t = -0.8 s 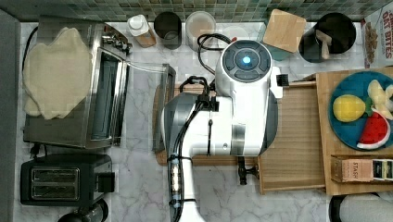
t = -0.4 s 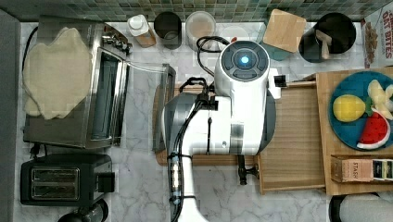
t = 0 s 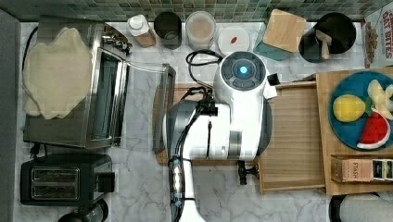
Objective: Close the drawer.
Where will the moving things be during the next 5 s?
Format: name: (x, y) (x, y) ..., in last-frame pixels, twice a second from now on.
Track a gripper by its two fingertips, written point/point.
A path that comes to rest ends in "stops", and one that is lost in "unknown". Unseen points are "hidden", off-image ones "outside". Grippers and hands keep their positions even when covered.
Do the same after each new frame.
wooden drawer with black handle: (290, 137) (290, 137) (290, 137) (290, 137) (290, 137) (290, 137) (292, 137) (310, 137) (340, 136) (356, 136) (356, 136)
gripper: (230, 111)/(225, 108) (228, 120)/(222, 118) (225, 117)/(220, 116) (225, 126)/(220, 125) (227, 127)/(222, 127) (229, 133)/(224, 133) (235, 133)/(230, 133) (247, 133)/(242, 134) (283, 129)/(278, 130) (299, 129)/(294, 129) (299, 129)/(294, 129)

